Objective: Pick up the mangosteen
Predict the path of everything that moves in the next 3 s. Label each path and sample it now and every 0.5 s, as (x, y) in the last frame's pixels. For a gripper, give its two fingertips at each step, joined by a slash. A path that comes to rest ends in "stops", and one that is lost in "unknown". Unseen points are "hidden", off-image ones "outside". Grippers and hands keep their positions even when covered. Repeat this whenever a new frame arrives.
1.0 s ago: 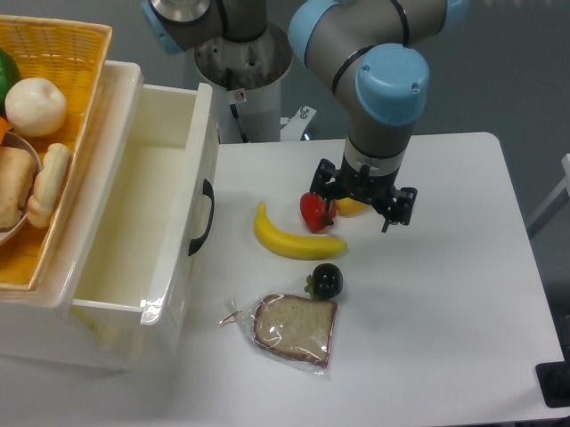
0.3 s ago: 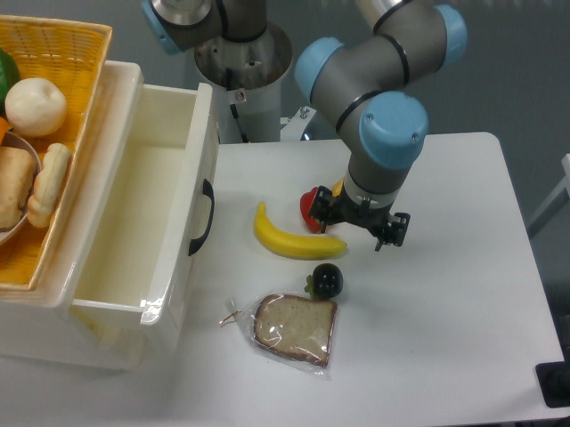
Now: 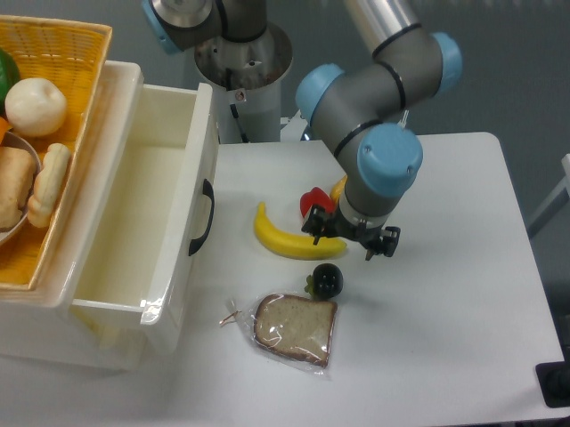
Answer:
dark purple mangosteen: (326, 281) (326, 281) (326, 281) (326, 281) (325, 282) (329, 280) (337, 272)
gripper: (369, 253)/(320, 238) (357, 269)/(311, 257) (355, 274)/(310, 264) (353, 285)/(308, 274) (343, 285)/(313, 278) (335, 282)/(323, 279) (345, 278)/(334, 273)

